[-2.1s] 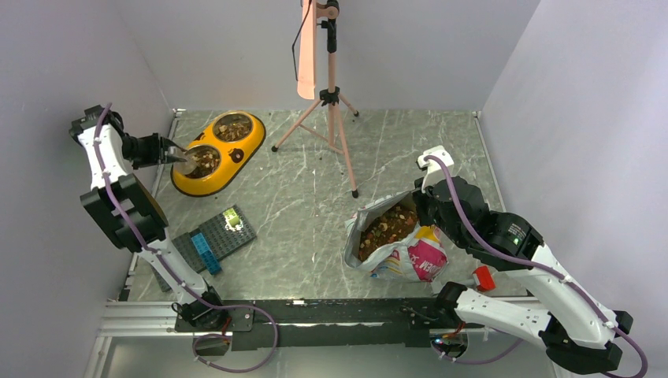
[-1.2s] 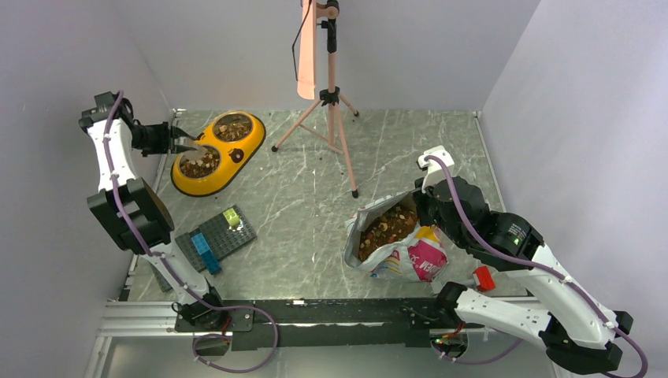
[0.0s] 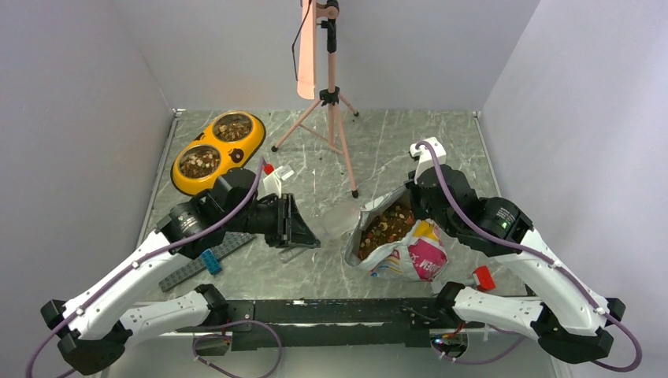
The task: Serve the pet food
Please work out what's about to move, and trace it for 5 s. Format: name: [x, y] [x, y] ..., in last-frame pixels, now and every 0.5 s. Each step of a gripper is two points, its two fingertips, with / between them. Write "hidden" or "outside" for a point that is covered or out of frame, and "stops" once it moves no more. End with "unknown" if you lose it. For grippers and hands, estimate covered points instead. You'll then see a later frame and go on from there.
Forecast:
clear plastic scoop: [324, 229] [295, 238] [274, 253] [271, 256] [278, 255] [276, 255] [272, 255] stops
printed pet food bag: [397, 239] [397, 239] [397, 239] [397, 239] [395, 240] [370, 238] [328, 231] [320, 230] [320, 230] [321, 230] [325, 235]
robot's left gripper: [315, 244]/[319, 243] [297, 255]/[302, 255] [275, 261]/[289, 258] [295, 243]/[319, 243] [355, 229]/[369, 232] [332, 223]/[332, 223] [294, 218]/[294, 218] [278, 217]/[278, 217] [244, 222]/[267, 199] [274, 231]/[282, 199] [275, 215]/[275, 215]
robot's right gripper: [411, 194]/[411, 194] [413, 195]/[413, 195] [413, 197]/[413, 197] [410, 198]/[410, 198] [408, 200]/[408, 200] [378, 235]/[403, 215] [353, 260]/[370, 236] [355, 233]/[355, 233] [365, 233]/[365, 233] [363, 232]/[363, 232] [373, 231]/[373, 231]

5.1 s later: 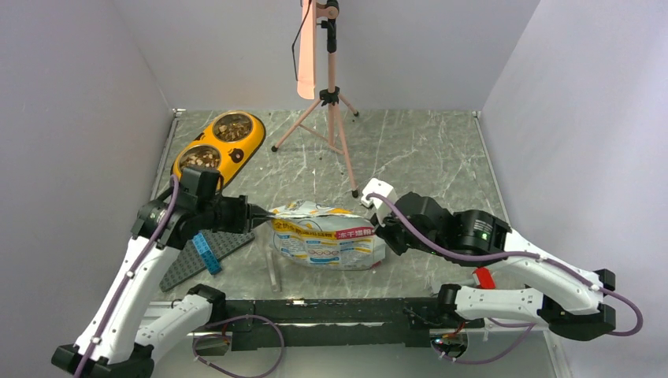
robot's left gripper: [271, 214]/[271, 214] [271, 215]/[271, 215] [272, 219]/[272, 219] [275, 218]/[275, 218] [273, 216]/[273, 216] [272, 243]/[277, 214] [283, 223]/[283, 223] [275, 224]/[275, 224] stops
robot's right gripper: [380, 231]/[380, 231] [359, 236]/[373, 211] [278, 229]/[294, 195] [265, 236]/[285, 205] [299, 227]/[299, 227] [300, 232]/[300, 232] [312, 241]/[316, 231] [323, 239]/[323, 239] [356, 241]/[356, 241] [333, 244]/[343, 223] [290, 228]/[297, 214]

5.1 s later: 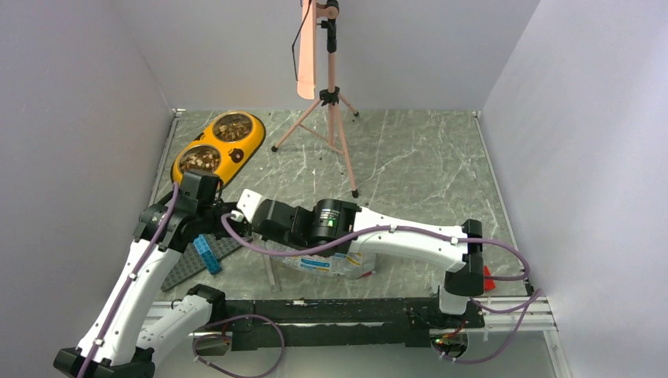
robot's left gripper: [274, 219]/[274, 219] [273, 219]/[273, 219] [285, 227]/[286, 213] [284, 222]/[284, 222] [284, 221]/[284, 221] [283, 223]/[283, 223] [284, 223]/[284, 223] [283, 220]/[283, 220] stops
robot's right gripper: [293, 225]/[293, 225] [313, 224]/[313, 224] [313, 227]/[313, 227] [335, 227]/[335, 227] [349, 224]/[349, 224] [355, 230]/[361, 221] [305, 229]/[310, 215] [317, 228]/[318, 225] [332, 223]/[332, 223] [350, 221]/[351, 220] [359, 221]/[359, 221]

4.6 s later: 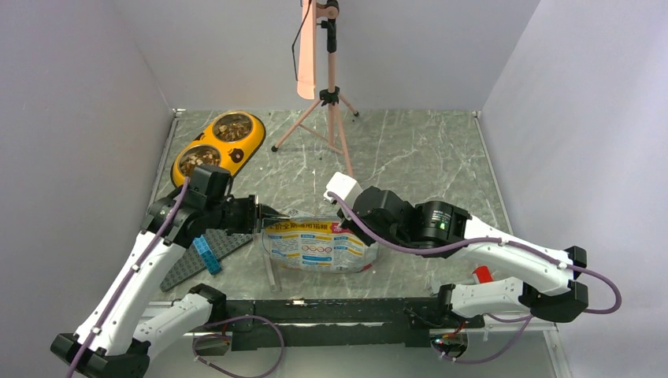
printed pet food bag: [319, 242] [319, 242] [324, 240] [329, 238] [327, 243] [327, 243] [331, 234] [365, 213] [390, 198] [391, 195] [398, 195]
robot's left gripper: [285, 217]/[285, 217] [285, 216]/[285, 216] [268, 206]/[268, 206] [259, 209]/[263, 187] [232, 199]/[243, 167] [224, 190]/[238, 162] [224, 188]/[237, 160] [227, 186]/[242, 159] [233, 181]/[249, 155] [231, 178]/[247, 153] [238, 182]/[253, 156]
robot's right gripper: [353, 221]/[353, 221] [361, 222]/[361, 222] [376, 219]/[376, 219] [368, 225]/[380, 207] [334, 237]/[346, 212] [312, 256]/[318, 239] [326, 216]/[326, 216] [375, 171]/[375, 171] [394, 161]/[394, 161] [390, 172]/[390, 172] [397, 169]/[397, 169]

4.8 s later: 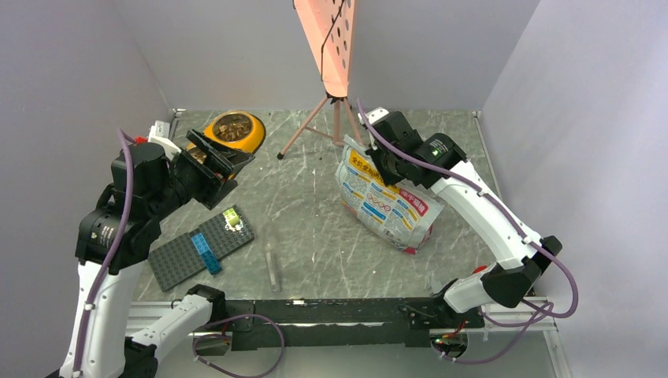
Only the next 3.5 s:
printed pet food bag: [389, 195] [410, 195] [431, 191] [434, 185] [431, 183] [417, 180] stops
robot's left gripper: [237, 181]/[252, 155] [240, 182]/[255, 157] [247, 177]/[263, 153] [244, 173]/[261, 151] [245, 175]/[261, 153] [246, 176]/[262, 154] [245, 173]/[261, 150] [187, 118]/[212, 110]
robot's right gripper: [387, 173]/[387, 173] [415, 168]/[415, 168] [448, 149]/[448, 149] [433, 139]/[433, 139] [422, 128]/[435, 126] [393, 127]/[420, 122] [390, 116]/[426, 114] [512, 108]/[555, 116]

